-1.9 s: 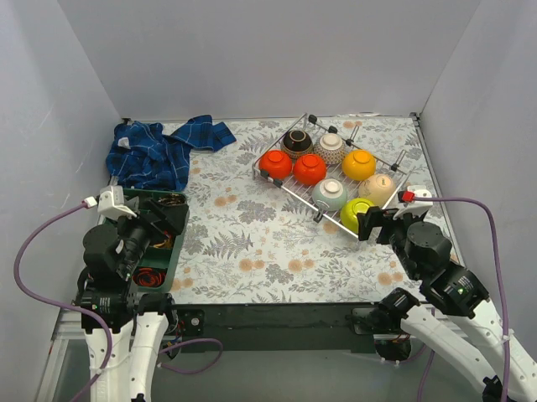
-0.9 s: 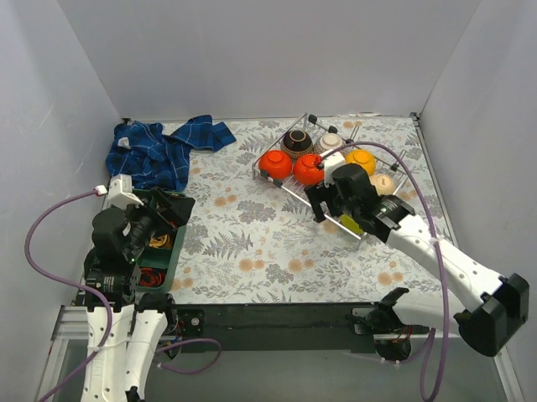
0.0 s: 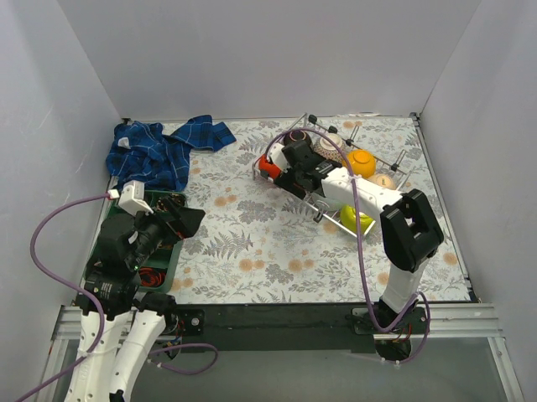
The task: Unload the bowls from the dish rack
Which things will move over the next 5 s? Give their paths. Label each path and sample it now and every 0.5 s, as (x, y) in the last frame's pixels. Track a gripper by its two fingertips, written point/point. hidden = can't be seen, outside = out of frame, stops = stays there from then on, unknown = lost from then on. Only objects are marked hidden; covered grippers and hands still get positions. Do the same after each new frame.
robot's left gripper: (179, 218)/(204, 210) (181, 219)/(205, 210) (182, 219)/(206, 210) (182, 219)/(206, 210) (181, 222)/(206, 213) (180, 222)/(204, 213) (179, 223)/(204, 214) (177, 221)/(203, 212) (176, 216)/(201, 207) (184, 206)/(208, 198) (200, 199)/(222, 193)
robot's right gripper: (301, 186)/(314, 164) (300, 185)/(312, 162) (303, 183)/(315, 160) (296, 183)/(309, 161) (296, 182)/(309, 160) (297, 182)/(309, 160) (298, 182)/(310, 160) (299, 181)/(308, 162) (298, 183)/(307, 165) (295, 184)/(306, 166) (298, 166)/(315, 152)

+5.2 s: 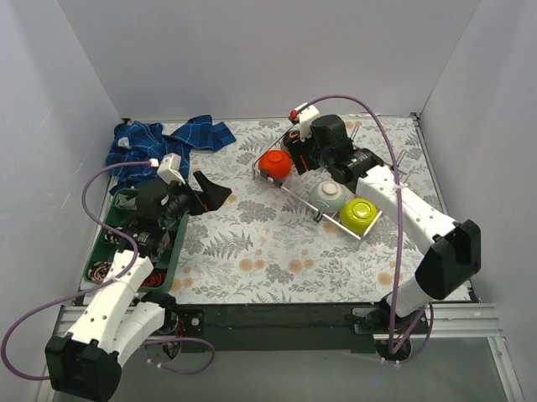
red-orange bowl: (303, 162) (281, 180) (267, 193) (263, 195) (255, 195) (244, 193) (235, 190) (225, 189) stops
robot's left gripper: (209, 194)/(230, 190) (229, 185)/(249, 185) (242, 186)/(259, 187) (251, 192)/(257, 193) (252, 197)/(253, 197) (226, 190)/(228, 190) (216, 193)/(218, 193) (205, 195)/(217, 193) (195, 183)/(224, 176) (196, 206)/(222, 197) (194, 208)/(221, 199)
robot's right gripper: (294, 160)/(313, 147) (277, 184)/(293, 175) (272, 195)/(282, 189) (271, 195)/(279, 190) (273, 199)/(281, 195) (295, 198)/(314, 193) (318, 202)/(343, 194) (323, 204)/(349, 194) (317, 194)/(341, 187) (315, 196)/(337, 193) (314, 183)/(335, 183)

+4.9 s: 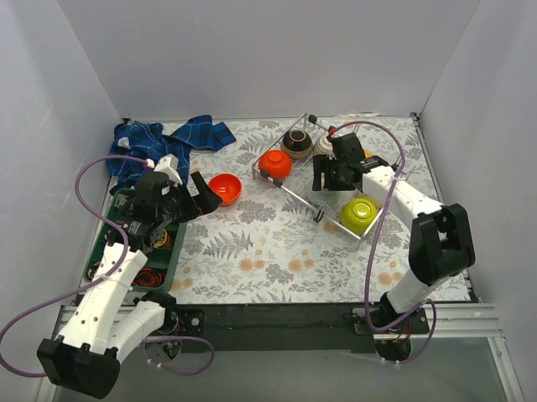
pale green bowl: (328, 192) (329, 186) (331, 181) hidden hidden (331, 173) (331, 173) hidden (303, 181) (277, 191) (267, 193)
robot's left gripper: (195, 208)/(221, 199) (193, 210)/(220, 200) (194, 210)/(220, 201) (194, 211)/(221, 202) (193, 212)/(220, 203) (191, 213)/(219, 204) (191, 213)/(219, 204) (196, 210)/(223, 202) (211, 201)/(236, 195) (237, 193)/(258, 188) (252, 194)/(261, 191)
robot's right gripper: (314, 187)/(335, 187) (321, 171)/(343, 168) (316, 172)/(338, 163) (312, 189)/(330, 173) (315, 188)/(331, 170) (317, 186)/(331, 170) (316, 185)/(330, 170) (308, 184)/(325, 169) (293, 171)/(313, 162) (276, 184)/(289, 181) (275, 187)/(281, 186)

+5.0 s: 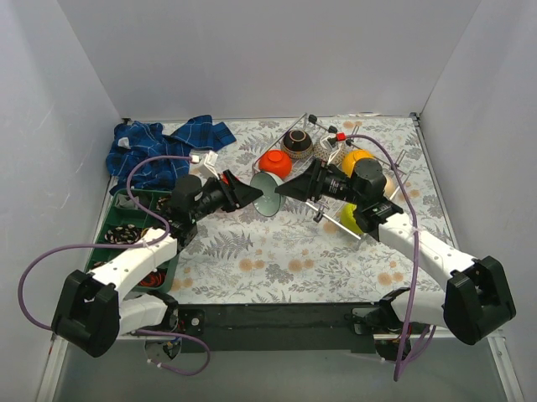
pale green bowl: (267, 193) (266, 202) (244, 204) (239, 223) stops
robot's left gripper: (254, 193)/(261, 191) (256, 201)/(258, 200) (229, 209)/(231, 208) (220, 233)/(222, 232) (218, 228)/(227, 226) (204, 218)/(233, 212) (198, 216)/(226, 207) (196, 220)/(225, 210) (195, 221)/(224, 211) (196, 221)/(225, 211) (203, 211)/(231, 203)
robot's right gripper: (275, 188)/(281, 187) (278, 193)/(283, 193) (295, 190)/(313, 187) (317, 202)/(342, 198) (325, 202)/(351, 195) (338, 183)/(364, 172) (343, 176)/(365, 159) (342, 174)/(361, 157) (346, 173)/(364, 157) (345, 173)/(360, 158) (334, 169)/(350, 155)

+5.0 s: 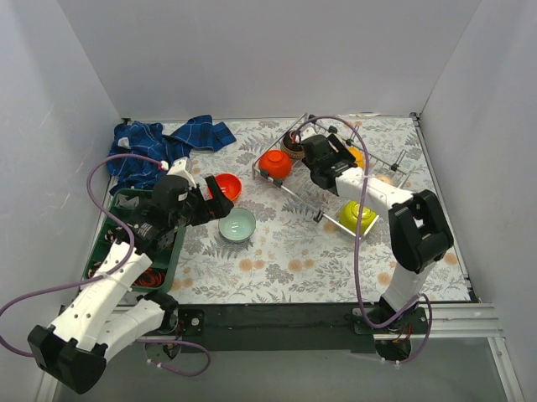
yellow-orange bowl: (349, 161) (327, 166) (283, 179) (269, 192) (263, 193) (258, 196) (279, 214) (288, 231) stops
robot's left gripper: (204, 211)/(232, 203) (217, 200)/(243, 196) (237, 183)/(260, 181) (251, 188)/(263, 186) (259, 195)/(260, 195) (246, 198)/(248, 198) (264, 215)/(266, 215) (269, 231)/(273, 232) (264, 226)/(281, 229) (233, 202)/(264, 203) (218, 211)/(249, 208)
robot's right gripper: (333, 168)/(350, 154) (309, 163)/(331, 154) (282, 175)/(298, 170) (272, 184)/(283, 183) (274, 186)/(284, 187) (299, 186)/(318, 184) (323, 191)/(348, 186) (331, 195)/(357, 189) (337, 196)/(363, 192) (344, 208)/(369, 207) (352, 199)/(378, 197)

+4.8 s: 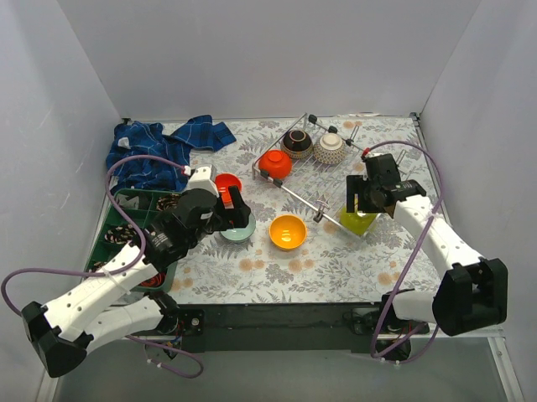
cream bowl: hidden (376, 190) (373, 176) (369, 172) (366, 170) (369, 167) (371, 167) (369, 167) hidden (349, 172) (343, 172)
robot's left gripper: (218, 210)/(249, 208) (218, 214)/(249, 211) (218, 214)/(248, 211) (217, 214)/(247, 211) (215, 215)/(246, 211) (212, 216)/(243, 213) (210, 219)/(240, 214) (207, 219)/(238, 214) (208, 219)/(238, 215) (223, 214)/(253, 211) (250, 204)/(277, 203)
robot's right gripper: (349, 208)/(374, 207) (359, 197)/(384, 195) (358, 183)/(382, 179) (356, 170)/(381, 161) (351, 174)/(373, 159) (353, 176)/(372, 161) (354, 177)/(371, 163) (352, 177)/(369, 163) (346, 179)/(365, 165) (335, 176)/(358, 165) (325, 166)/(349, 161)

